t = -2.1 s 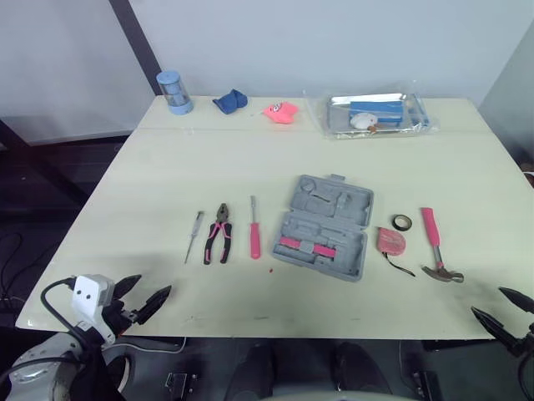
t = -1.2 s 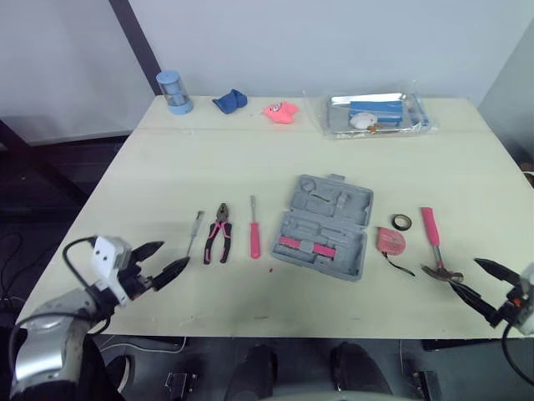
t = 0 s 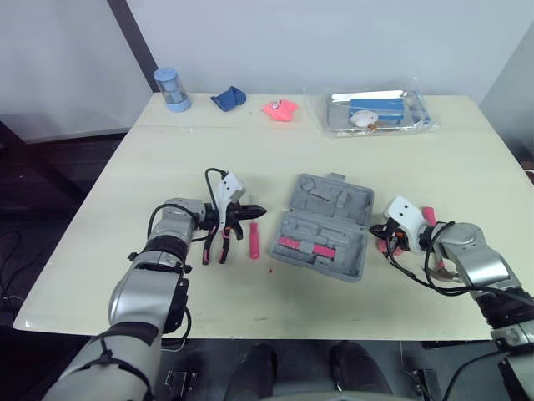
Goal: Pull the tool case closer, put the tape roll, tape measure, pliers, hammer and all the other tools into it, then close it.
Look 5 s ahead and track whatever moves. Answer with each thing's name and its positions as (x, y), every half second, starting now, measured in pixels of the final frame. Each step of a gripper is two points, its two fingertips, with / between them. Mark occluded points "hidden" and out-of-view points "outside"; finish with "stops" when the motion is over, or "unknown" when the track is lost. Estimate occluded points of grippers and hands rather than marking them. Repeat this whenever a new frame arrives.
grey tool case: (325, 228) (322, 228) (320, 228) (320, 231) (320, 233) (316, 251) (317, 266) (319, 276) (318, 283) (319, 290) (321, 294)
left gripper: (265, 209)/(267, 211) (269, 210)/(271, 212) (273, 211)/(275, 214) (278, 216)/(279, 218) (283, 220)/(284, 222) (277, 240)/(278, 242) (275, 260)/(275, 262) (276, 271)/(275, 274) (275, 278)/(274, 281) (274, 283)/(273, 287) (275, 288)/(275, 292)
right gripper: (370, 228)/(370, 231) (364, 228)/(364, 230) (359, 228)/(359, 230) (358, 229)/(359, 231) (357, 231)/(358, 233) (355, 247)/(355, 248) (355, 259)/(356, 261) (357, 266)/(358, 267) (357, 273)/(357, 275) (357, 280)/(358, 281) (360, 283)/(361, 285)

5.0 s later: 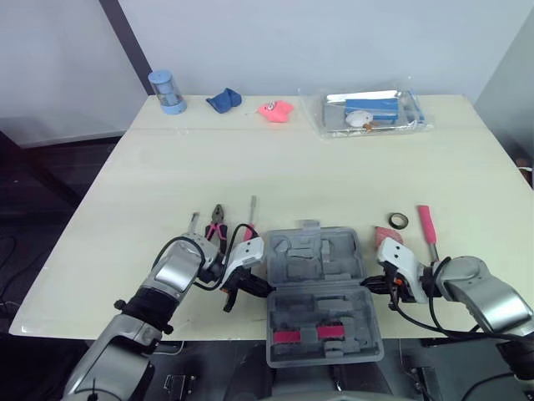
left gripper: (275, 288)/(275, 292) (275, 288)/(275, 292) (276, 288)/(275, 292) (272, 290)/(272, 294) (268, 292)/(268, 296) (256, 288)/(256, 291) (213, 273)/(218, 277) (129, 289)/(150, 296) (129, 274)/(155, 289) (174, 254)/(194, 281) (233, 239)/(243, 281)
right gripper: (360, 283)/(361, 285) (360, 288)/(361, 290) (362, 289)/(363, 291) (370, 290)/(371, 292) (378, 290)/(378, 293) (394, 281)/(394, 283) (443, 276)/(438, 280) (523, 314)/(502, 322) (505, 273)/(477, 290) (460, 229)/(446, 257) (417, 211)/(423, 246)

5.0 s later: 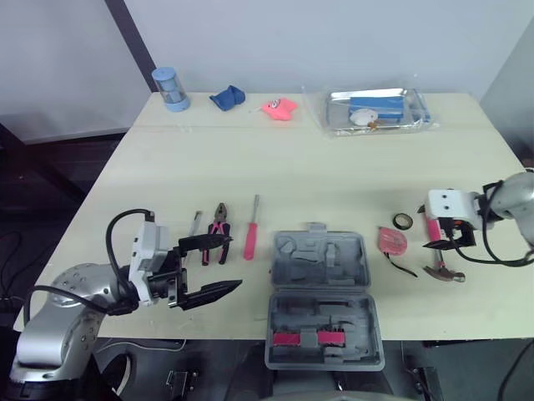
black tape roll: (402, 222) (402, 222) hidden hidden hidden hidden hidden hidden hidden hidden (280, 244)
left gripper: (233, 239)/(243, 281) (242, 237)/(252, 282) (241, 231)/(254, 275) (229, 234)/(244, 275) (217, 237)/(234, 276) (203, 241)/(221, 278) (196, 248)/(214, 284) (194, 248)/(212, 283) (192, 246)/(211, 281) stops
right gripper: (417, 211)/(423, 246) (400, 216)/(414, 245) (399, 220)/(411, 233) (357, 226)/(368, 239) (316, 233)/(326, 245) (280, 240)/(289, 252) (275, 242)/(283, 254) (275, 241)/(284, 254) (275, 240)/(284, 253) (275, 240)/(284, 252) (270, 234)/(280, 254)

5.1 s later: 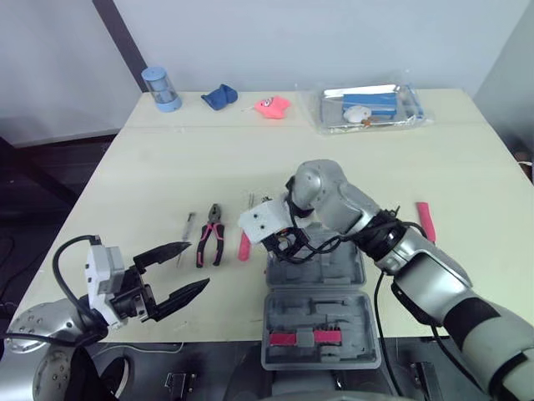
left gripper: (191, 244)/(210, 278) (191, 241)/(209, 277) (190, 239)/(208, 275) (187, 239)/(205, 274) (168, 240)/(190, 267) (134, 264)/(161, 282) (125, 276)/(153, 292) (167, 254)/(189, 282) (223, 233)/(234, 275) (240, 227)/(247, 275) (245, 226)/(250, 274)
right gripper: (269, 232)/(279, 255) (271, 237)/(277, 250) (274, 242)/(275, 246) (285, 238)/(286, 242) (324, 202)/(320, 211) (452, 252)/(434, 261) (505, 278)/(475, 290) (458, 262)/(429, 277) (404, 255)/(379, 266) (389, 252)/(372, 258) (386, 254)/(384, 255)

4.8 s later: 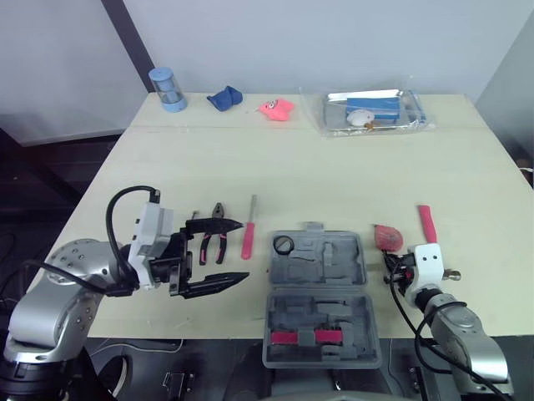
pink tape measure: (388, 239) (388, 253) (385, 273) (385, 278) (386, 283) stops
left gripper: (244, 225)/(249, 273) (248, 237)/(248, 290) (252, 254)/(245, 312) (254, 253)/(245, 311) (255, 253)/(245, 310) (255, 252)/(245, 310) (256, 252)/(248, 309) stops
right gripper: (385, 252)/(383, 253) (385, 270)/(382, 271) (388, 297)/(383, 302) (402, 310)/(390, 324) (415, 324)/(397, 346) (417, 318)/(401, 349) (401, 284)/(401, 322) (392, 265)/(400, 307) (391, 269)/(400, 309) (388, 269)/(397, 308) (384, 267)/(393, 305)

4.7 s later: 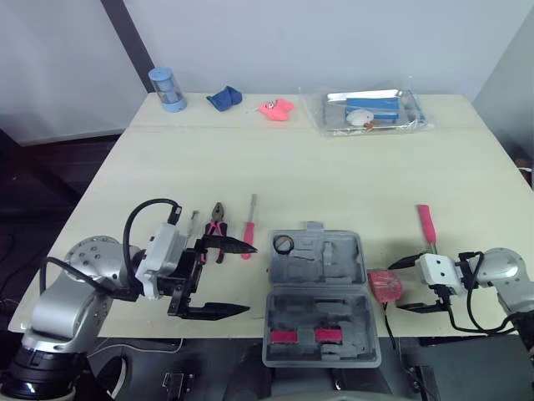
pink tape measure: (386, 287) (383, 286) (381, 286) (386, 289) (400, 283) (393, 257) (363, 242) (350, 246) stops
left gripper: (258, 251)/(250, 307) (258, 250)/(251, 307) (257, 250)/(251, 307) (257, 250)/(252, 306) (257, 247)/(253, 301) (251, 238)/(251, 290) (242, 232)/(245, 280) (238, 232)/(242, 280) stops
right gripper: (387, 268)/(395, 307) (382, 266)/(391, 304) (379, 267)/(388, 302) (384, 272)/(393, 304) (398, 267)/(405, 298) (393, 244)/(398, 273) (365, 228)/(369, 256) (352, 233)/(355, 260) (346, 233)/(350, 262) (350, 230)/(353, 261) (354, 228)/(350, 249)

